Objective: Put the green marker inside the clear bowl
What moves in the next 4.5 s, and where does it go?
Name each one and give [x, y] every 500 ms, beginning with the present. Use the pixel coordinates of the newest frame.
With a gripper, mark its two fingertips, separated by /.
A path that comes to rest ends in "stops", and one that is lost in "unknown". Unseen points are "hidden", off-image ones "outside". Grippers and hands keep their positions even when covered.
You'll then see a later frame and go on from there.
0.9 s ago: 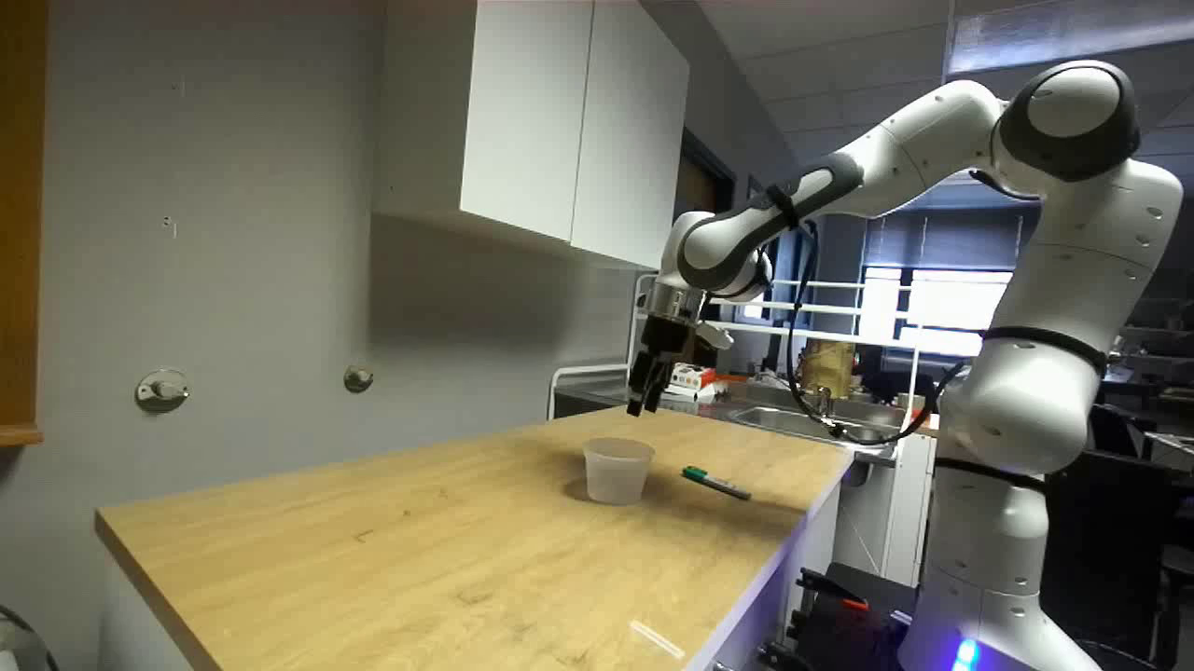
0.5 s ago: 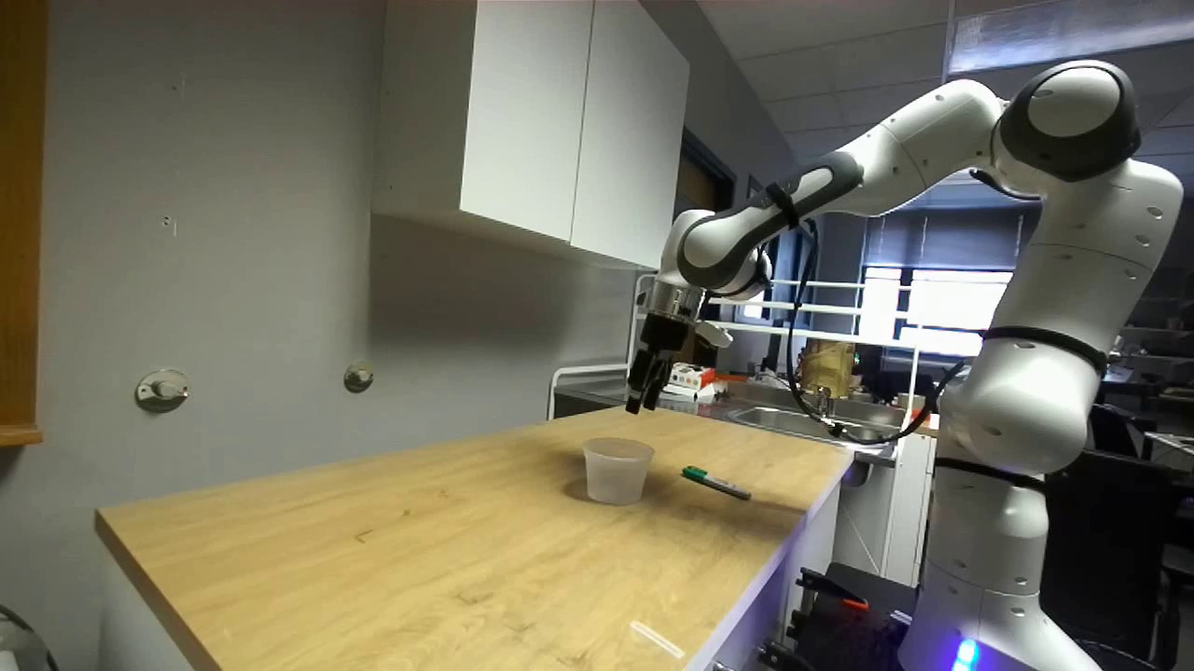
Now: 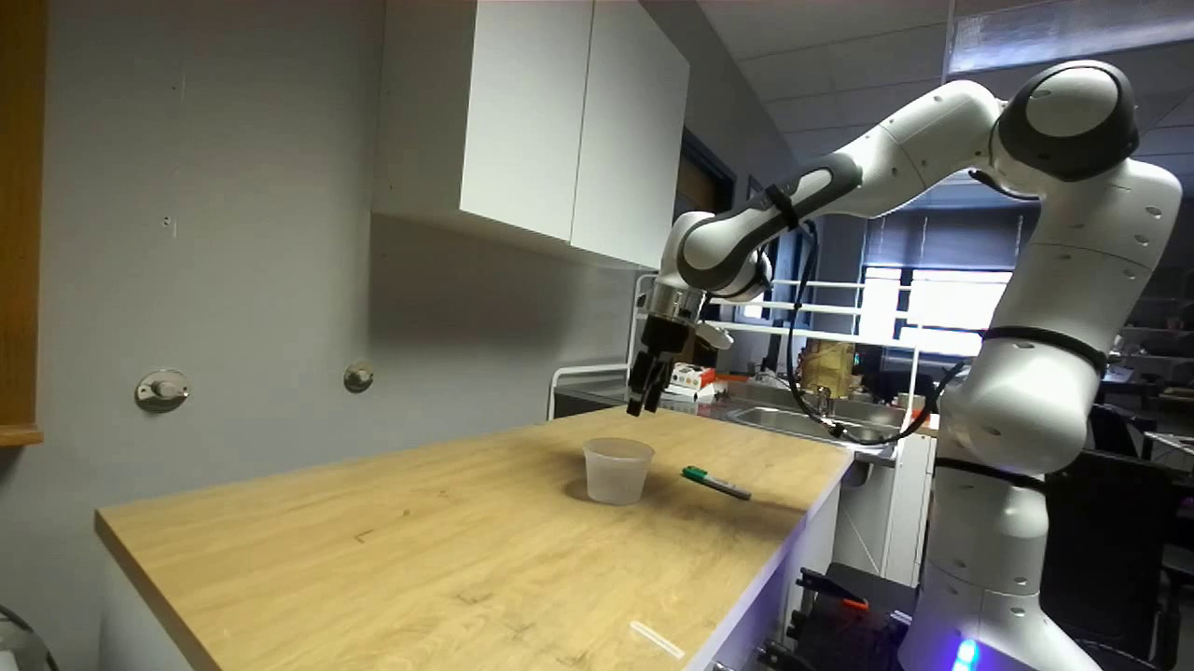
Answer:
green marker: [716, 483] [716, 483] [716, 483] [716, 483] [716, 483] [706, 475] [674, 447] [644, 414] [629, 393] [619, 378]
gripper: [648, 408]/[632, 412] [661, 421]/[643, 424] [691, 442]/[670, 444] [720, 471]/[694, 474] [724, 481]/[707, 484] [717, 479]/[709, 481] [672, 440]/[663, 441] [644, 410]/[635, 411] [634, 384]/[624, 384] [612, 383]/[602, 383]

